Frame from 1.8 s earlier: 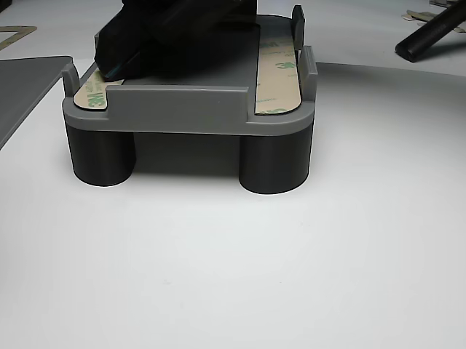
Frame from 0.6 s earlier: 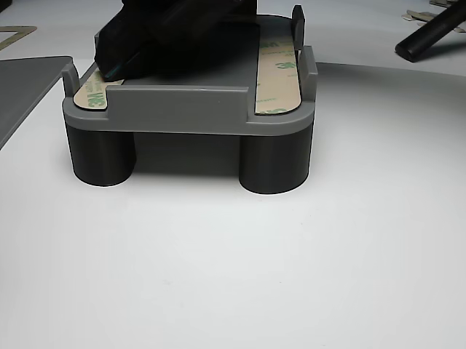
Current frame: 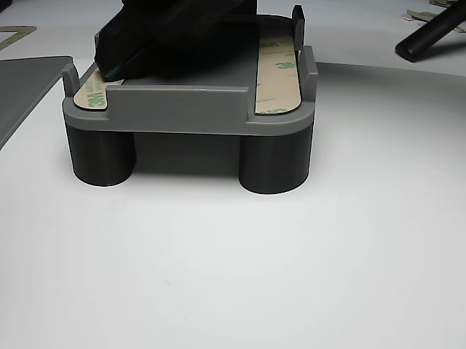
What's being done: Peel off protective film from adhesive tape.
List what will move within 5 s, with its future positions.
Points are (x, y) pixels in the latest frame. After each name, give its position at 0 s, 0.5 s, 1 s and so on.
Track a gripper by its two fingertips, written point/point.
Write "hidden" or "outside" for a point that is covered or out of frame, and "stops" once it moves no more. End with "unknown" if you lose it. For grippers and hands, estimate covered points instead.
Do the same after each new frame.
left gripper: outside outside outside outside outside outside outside (49, 119)/(58, 114) (56, 123)/(65, 118) (63, 127)/(71, 122) (66, 126)/(74, 122)

